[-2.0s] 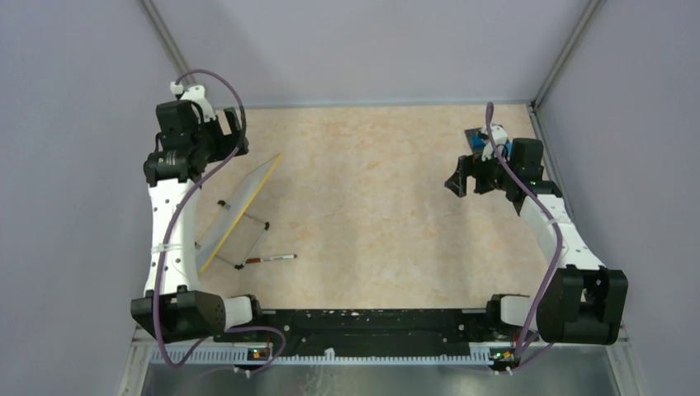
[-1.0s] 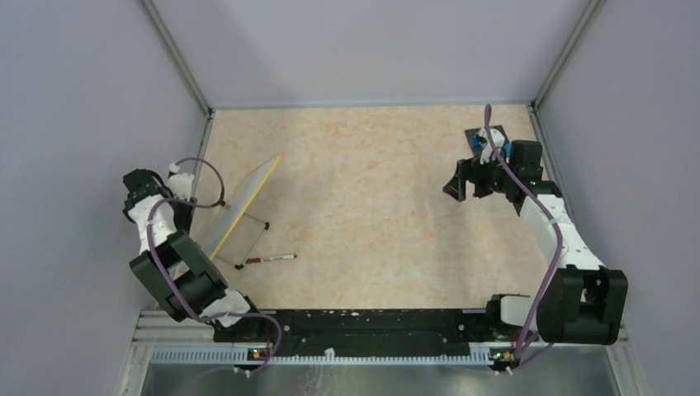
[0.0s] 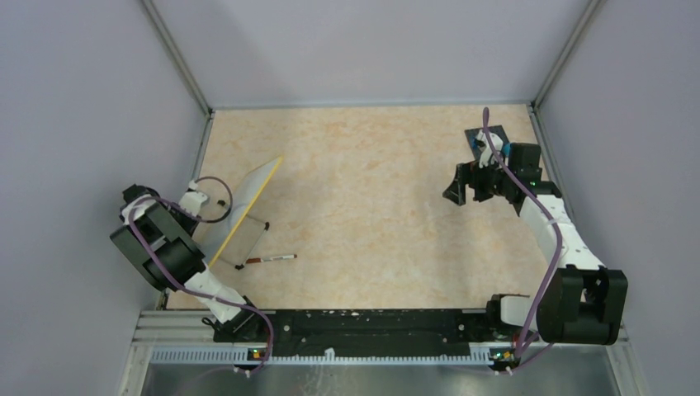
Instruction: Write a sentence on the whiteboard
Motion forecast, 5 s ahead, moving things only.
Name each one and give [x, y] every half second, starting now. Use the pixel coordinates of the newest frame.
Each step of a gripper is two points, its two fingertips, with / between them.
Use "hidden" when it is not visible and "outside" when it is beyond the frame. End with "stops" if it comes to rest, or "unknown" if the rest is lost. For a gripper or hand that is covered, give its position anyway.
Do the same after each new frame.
yellow-framed whiteboard: [240, 214] [242, 217] [242, 217] [248, 222] [247, 221] [250, 217] [252, 216] [252, 216] [252, 214] [262, 208] [292, 202]
white marker pen: [271, 258] [280, 259] [280, 259] [281, 259] [281, 259] [287, 260] [288, 260] [288, 260] [288, 260] [298, 257] [324, 256]
red marker cap: [253, 260] [261, 263] [261, 263] [262, 263] [262, 263] [269, 264] [269, 264] [269, 264] [269, 264] [279, 260] [306, 254]
robot's left gripper: [184, 240]/[191, 244] [204, 244]/[209, 247] [183, 242]/[189, 249] [192, 253]/[194, 262] [197, 257]/[197, 259] [206, 253]/[206, 255] [195, 230]/[199, 243] [202, 236]/[204, 249] [210, 245]/[210, 253] [218, 246]/[218, 246] [246, 236]/[246, 236]

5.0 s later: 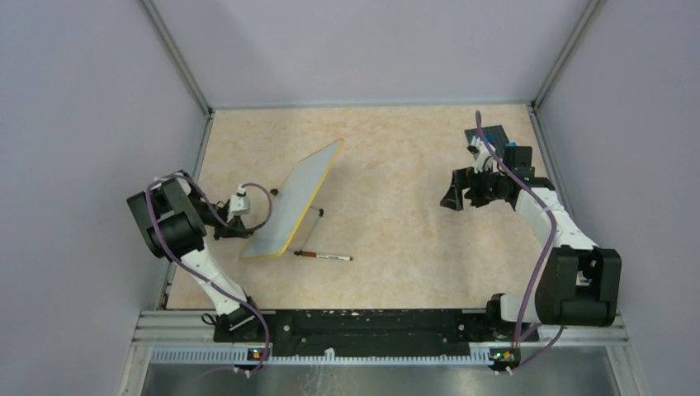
yellow-framed whiteboard: [294, 201] [324, 198] [341, 193] [343, 193] [344, 192] [354, 182] [369, 166] [384, 150] stops
white marker pen: [326, 256] [355, 258] [369, 262] stops
red marker cap: [308, 254] [338, 250] [356, 250] [358, 251] [358, 251] [358, 251] [358, 251] [358, 251] [358, 251] [358, 251] hidden
robot's left gripper: [249, 236]/[249, 236] [279, 234]/[279, 235] [298, 233]/[298, 236] [290, 219]/[289, 230] [301, 233]/[300, 239] [322, 238]/[322, 241] [358, 224]/[359, 226] [396, 213]/[403, 218] [402, 224]/[408, 233] [370, 236]/[365, 251] [370, 259]/[366, 266]
robot's right gripper: [441, 203]/[463, 196] [418, 202]/[428, 199] [386, 199]/[393, 198] [381, 203]/[386, 202] [408, 185]/[413, 185] [427, 183]/[433, 184] [456, 173]/[464, 175] [473, 176]/[486, 180] [472, 181]/[487, 183] [448, 201]/[462, 197] [443, 211]/[457, 206]

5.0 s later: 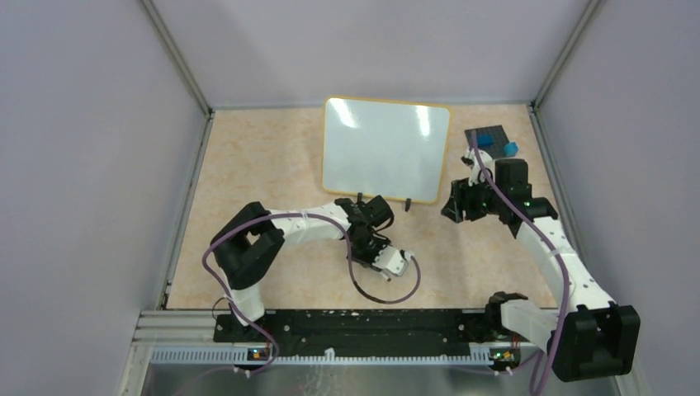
yellow-framed whiteboard: [386, 150] [386, 150] [386, 150] [386, 150] [386, 150] [381, 155] [373, 182] [381, 198] [387, 212] stops
white marker pen: [371, 263] [360, 237] [336, 193] [326, 178] [325, 177] [324, 175] [323, 172] [325, 165] [327, 158] [337, 157] [362, 159]
red marker cap: hidden hidden [324, 206] [316, 197] [315, 195] [314, 193] [313, 192] [315, 185] [317, 179] [325, 176] [343, 171]
robot's left gripper: [369, 260]/[366, 266] [360, 247]/[360, 247] [335, 190]/[335, 190] [325, 181]/[325, 181] [325, 180]/[325, 180] [323, 177]/[323, 177] [323, 176]/[323, 176] [324, 168]/[324, 168] [327, 162]/[327, 162] [328, 152]/[328, 152] [358, 158]/[358, 158]
robot's right gripper: [443, 211]/[457, 206] [429, 211]/[443, 206] [406, 213]/[417, 210] [402, 206]/[413, 204] [407, 205]/[413, 204] [414, 206]/[417, 205] [425, 219]/[427, 217] [439, 238]/[441, 236] [438, 252]/[442, 247] [430, 253]/[441, 228] [414, 178]/[427, 159]

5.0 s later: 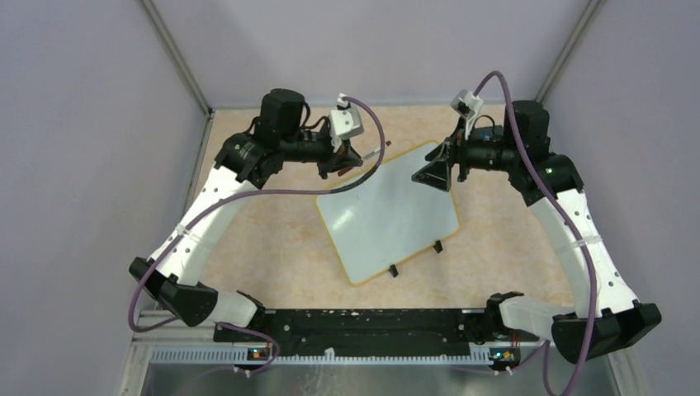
white marker pen: [364, 159] [385, 171] [396, 169] [394, 175] [394, 180] [397, 178] [400, 182] [400, 183] [400, 183] [410, 172] [421, 165]
red marker cap: [345, 171] [363, 177] hidden [374, 180] [375, 186] [377, 182] [379, 185] [378, 185] [378, 185] [369, 184] [329, 165]
robot's left gripper: [361, 160]/[361, 160] [382, 176]/[382, 176] [393, 178]/[393, 178] [362, 151]/[370, 184] [371, 176]/[373, 194] [376, 188]/[376, 188] [379, 188]/[379, 189] [379, 190]/[379, 191] [379, 190]/[379, 191] [380, 185]/[380, 186] [342, 176]/[342, 177]
robot's right gripper: [412, 176]/[424, 158] [397, 171]/[405, 160] [397, 167]/[398, 166] [403, 164]/[404, 163] [400, 169]/[400, 169] [398, 173]/[400, 171] [395, 188]/[397, 186] [394, 185]/[395, 183] [394, 182]/[394, 181] [400, 177]/[401, 177] [427, 159]/[427, 158]

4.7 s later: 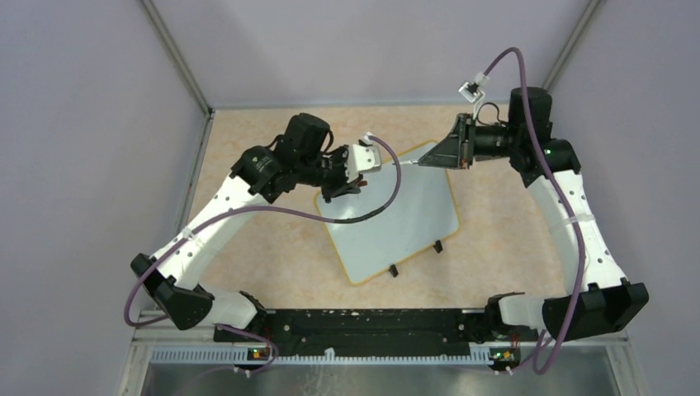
white marker pen: [418, 163] [424, 167] [418, 184] [411, 201] [406, 211] [403, 200] [389, 186] [372, 190] [370, 194] [369, 194] [364, 195]
red marker cap: [361, 184] [301, 148] [292, 175] [282, 203] [277, 221] stops
robot's left gripper: [360, 188]/[360, 189] [303, 154]/[304, 155] [268, 185]/[269, 185] [279, 212]/[279, 212] [277, 224]/[282, 225] [277, 224]/[289, 226] [289, 152]/[301, 160] [328, 184]/[332, 190] [341, 188]/[341, 189] [345, 182]/[347, 185] [334, 181]/[336, 184]
robot's right gripper: [419, 160]/[420, 160] [428, 165]/[428, 164] [423, 197]/[423, 195] [407, 212]/[408, 211] [405, 209]/[405, 207] [402, 200]/[402, 198] [388, 179]/[388, 177] [369, 189]/[370, 187] [369, 195]/[369, 192] [367, 195]/[367, 192] [357, 194]/[358, 191]

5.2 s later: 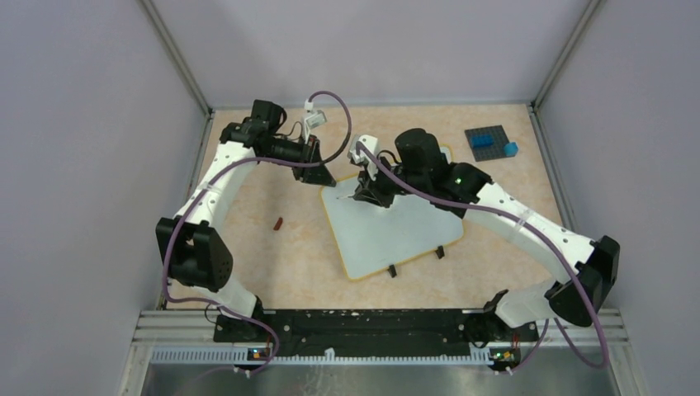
white marker pen: [360, 195] [358, 197] [353, 191] [353, 191] [356, 206] [358, 210] [356, 204] [355, 200] [357, 198] [360, 197] [363, 197]
robot's right gripper: [354, 195]/[355, 193] [350, 198]/[351, 196] [346, 192]/[347, 190] [347, 191]/[348, 189] [350, 206]/[351, 204] [351, 212]/[352, 210] [349, 205]/[349, 202] [349, 201]/[350, 199] [350, 199]/[351, 197] [357, 195]/[358, 193] [356, 195]/[357, 193]

